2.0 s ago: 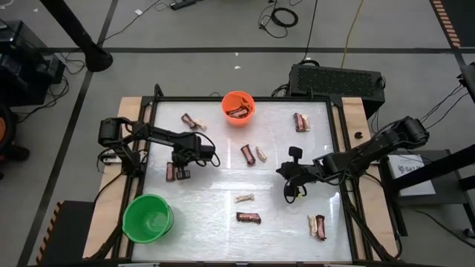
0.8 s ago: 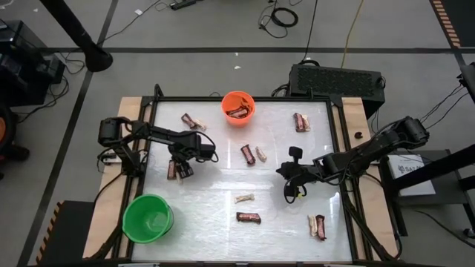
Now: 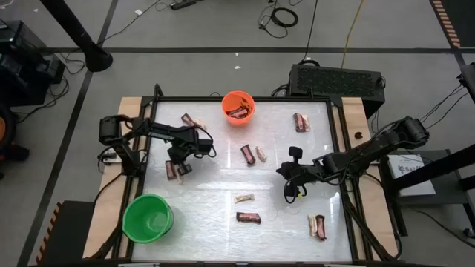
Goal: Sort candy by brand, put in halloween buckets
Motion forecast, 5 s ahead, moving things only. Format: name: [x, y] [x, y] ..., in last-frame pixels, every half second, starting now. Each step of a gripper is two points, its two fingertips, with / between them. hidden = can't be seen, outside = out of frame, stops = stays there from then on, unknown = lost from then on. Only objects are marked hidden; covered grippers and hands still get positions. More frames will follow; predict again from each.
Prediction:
brown-wrapped candy bar: [171, 170] [182, 158] hidden hidden [237, 108] stops
robot's left gripper: [173, 160]/[173, 160] [188, 153]/[188, 153] [213, 129]/[213, 129] [225, 99]/[225, 99] [235, 98]/[235, 98] [234, 101]/[235, 103] [234, 128]/[235, 132] [222, 159]/[222, 162] [227, 173]/[227, 177] [245, 189]/[244, 192] [258, 198]/[255, 208]
robot's right gripper: [277, 171]/[277, 171] [277, 171]/[277, 171] [276, 171]/[276, 171] [274, 171]/[274, 171] [273, 171]/[273, 171] [266, 171]/[266, 171] [266, 171]/[266, 171] [272, 194]/[272, 194] [306, 195]/[306, 195] [319, 207]/[320, 204] [318, 220]/[325, 213]

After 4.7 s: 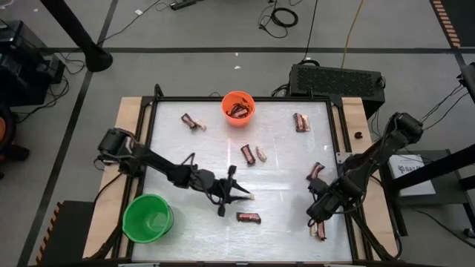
brown-wrapped candy bar: [321, 227] [321, 227] [320, 231] [315, 224] [306, 208] [297, 192] [294, 190] [292, 189] [290, 187] [291, 184] hidden
robot's left gripper: [250, 194]/[249, 199] [258, 196]/[255, 207] [258, 196]/[255, 207] [257, 196]/[255, 207] [267, 192]/[266, 201] [283, 182]/[285, 191] [286, 180]/[287, 191] [289, 180]/[290, 191] [289, 175]/[291, 185] [289, 179]/[290, 183] [289, 179]/[289, 179]
robot's right gripper: [319, 210]/[324, 204] [320, 221]/[327, 214] [320, 221]/[325, 216] [321, 221]/[321, 221] [319, 199]/[319, 199] [301, 187]/[301, 187] [297, 184]/[297, 184] [296, 182]/[296, 182] stops

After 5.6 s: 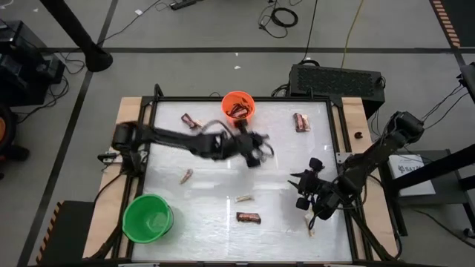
robot's left gripper: [263, 136]/[263, 136] [237, 101]/[237, 101] [235, 99]/[237, 101] [234, 108]/[237, 113] [203, 136]/[205, 141] [240, 200]/[240, 207] [262, 216]/[261, 223] [270, 222]/[269, 229] [262, 219]/[261, 226] [253, 217]/[251, 224] [250, 216]/[249, 222]

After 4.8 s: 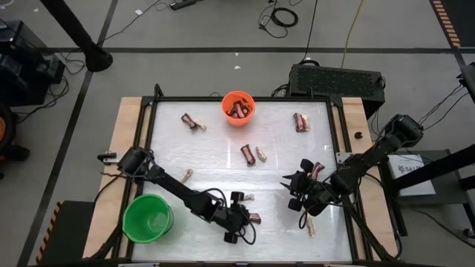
brown-wrapped candy bar: [249, 217] [249, 217] [252, 207] [253, 188] [246, 144] [240, 109] hidden [239, 111] stops
robot's left gripper: [250, 216]/[250, 223] [249, 215]/[248, 222] [248, 213]/[248, 214] [252, 180]/[252, 180] [239, 111]/[239, 111] [234, 102]/[235, 103] [240, 111]/[243, 114] [255, 151]/[255, 156] [259, 162]/[259, 167] [259, 156]/[259, 169] [256, 155]/[257, 167]

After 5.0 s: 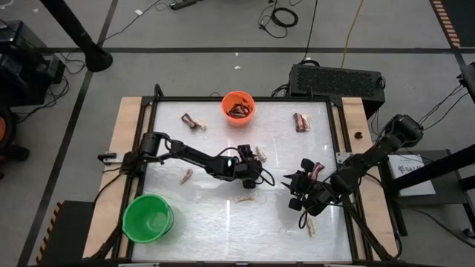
brown-wrapped candy bar: [247, 154] [244, 147] [241, 142] [242, 142] [242, 142] [242, 142] [244, 142] [253, 141] hidden [240, 108] [240, 111]
robot's left gripper: [256, 155]/[257, 167] [253, 154]/[254, 159] [261, 146]/[261, 146] [243, 151]/[243, 157] [244, 145]/[243, 159] [243, 142]/[242, 152] [243, 146]/[243, 147] [257, 142]/[257, 142] [246, 109]/[246, 109] [239, 105]/[239, 105] [236, 102]/[237, 104]
robot's right gripper: [282, 182]/[283, 177] [282, 182]/[283, 177] [282, 182]/[283, 177] [282, 182]/[283, 177] [282, 182]/[283, 177] [282, 182]/[283, 177] [282, 182]/[283, 177] [282, 182]/[284, 177] [283, 181]/[284, 176] [283, 168]/[285, 163] [284, 163]/[286, 159]

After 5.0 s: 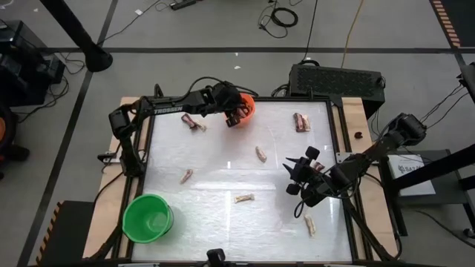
robot's left gripper: [236, 102]/[237, 104] [235, 91]/[239, 99] [271, 142]/[270, 151] [300, 169]/[300, 177] [308, 168]/[309, 176] [308, 172]/[310, 179] [309, 172]/[310, 179] [309, 175]/[310, 182] [309, 176]/[309, 176] [308, 176]/[308, 176] [288, 157]/[288, 157]
robot's right gripper: [284, 163]/[286, 159] [284, 166]/[286, 161] [291, 170]/[293, 165] [319, 167]/[322, 162] [328, 174]/[331, 170] [329, 173]/[331, 168] [328, 173]/[330, 169] [327, 174]/[329, 170] [326, 174]/[329, 170] [325, 173]/[328, 169] [320, 168]/[322, 163]

